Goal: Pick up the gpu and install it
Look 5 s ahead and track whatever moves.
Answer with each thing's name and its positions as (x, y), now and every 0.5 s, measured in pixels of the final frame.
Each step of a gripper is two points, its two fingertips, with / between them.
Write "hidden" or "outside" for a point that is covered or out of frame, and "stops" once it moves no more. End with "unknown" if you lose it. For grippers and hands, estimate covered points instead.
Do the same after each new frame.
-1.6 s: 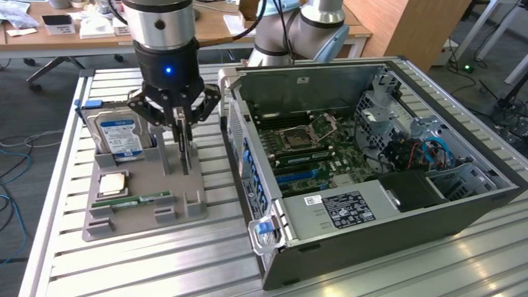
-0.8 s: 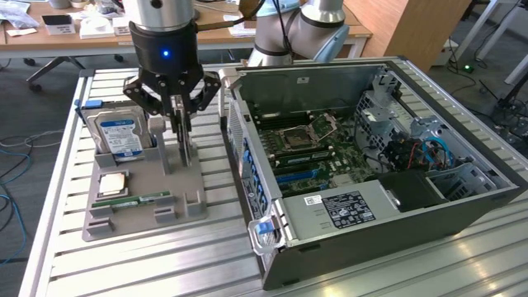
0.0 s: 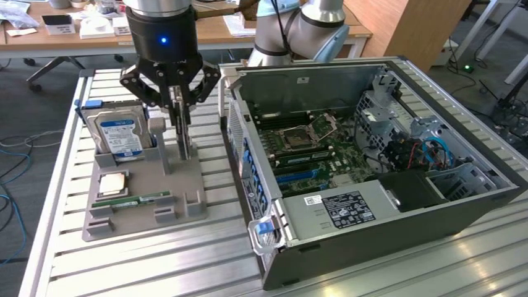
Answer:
graphics card: (182, 128) (181, 125) (181, 122) (180, 120) (180, 117) (179, 115) (179, 112) (178, 109) (178, 106) (178, 103) (177, 99)
gripper: (188, 122)/(177, 123) (187, 118)/(176, 119) (187, 116)/(176, 117) (187, 115)/(175, 116) (186, 112)/(175, 113) (186, 110)/(175, 111) (186, 107)/(174, 108) (185, 105)/(174, 106) (185, 103)/(173, 104) (185, 101)/(173, 102) (184, 97)/(172, 98)

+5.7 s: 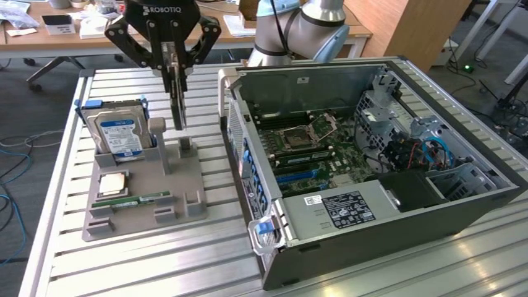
graphics card: (176, 91) (175, 88) (175, 86) (175, 84) (174, 81) (174, 81) (178, 80) (185, 80) (194, 79) (202, 78) (208, 78)
gripper: (183, 91)/(171, 91) (183, 88)/(171, 89) (183, 86)/(170, 87) (183, 85)/(170, 85) (182, 81)/(169, 82) (182, 80)/(169, 81) (184, 80)/(171, 81) (190, 79)/(178, 80) (199, 79)/(187, 80) (207, 78)/(195, 79) (213, 78)/(201, 78)

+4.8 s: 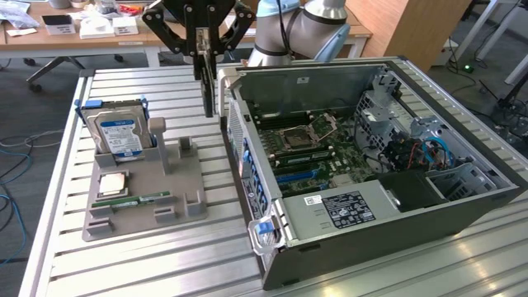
graphics card: (206, 78) (210, 78) (214, 77) (218, 77) (225, 76) (232, 75) (239, 75) (246, 74) (252, 74) (258, 74) (264, 73)
gripper: (211, 78)/(199, 79) (215, 78)/(203, 78) (218, 77)/(206, 78) (222, 77)/(211, 78) (228, 77)/(216, 77) (234, 76)/(223, 77) (240, 76)/(229, 76) (247, 75)/(236, 76) (254, 75)/(243, 75) (260, 74)/(249, 75) (265, 74)/(255, 74)

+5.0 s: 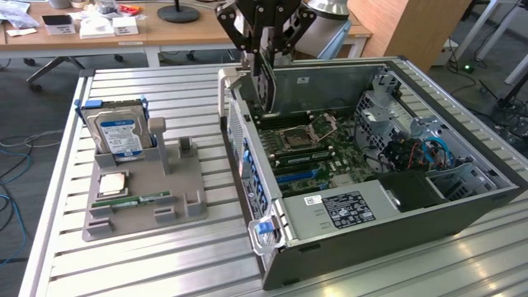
graphics card: (264, 73) (270, 72) (275, 72) (280, 71) (285, 71) (292, 70) (299, 70) (306, 69) (312, 69) (317, 68) (325, 67)
gripper: (265, 74)/(255, 74) (271, 73)/(260, 74) (276, 73)/(266, 74) (281, 72)/(271, 73) (286, 72)/(276, 73) (292, 72)/(282, 72) (299, 71)/(289, 72) (307, 70)/(297, 71) (312, 70)/(303, 71) (318, 70)/(308, 70) (323, 69)/(314, 70)

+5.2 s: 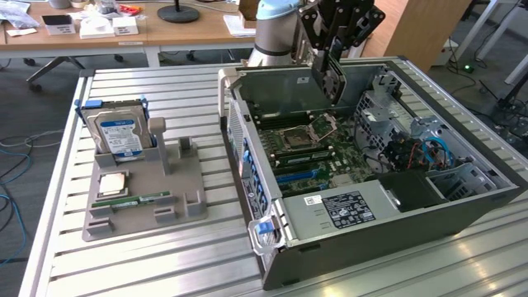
graphics card: (328, 67) (332, 66) (337, 66) (342, 65) (346, 65) (350, 64) (355, 64) (361, 64) (367, 63) (374, 62) (379, 62)
gripper: (327, 69)/(318, 70) (333, 68)/(324, 69) (339, 68)/(330, 69) (344, 68)/(335, 68) (348, 67)/(339, 68) (352, 67)/(343, 68) (359, 66)/(350, 67) (365, 66)/(356, 66) (371, 65)/(363, 66) (379, 65)/(370, 65) (385, 64)/(377, 65)

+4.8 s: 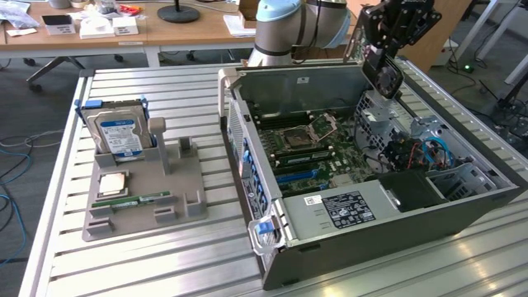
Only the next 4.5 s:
graphics card: (378, 62) (381, 61) (384, 61) (385, 61) stops
gripper: (383, 64)/(374, 65) (388, 64)/(380, 65) (390, 64)/(382, 64) (390, 64)/(382, 65) (393, 64)/(385, 65) stops

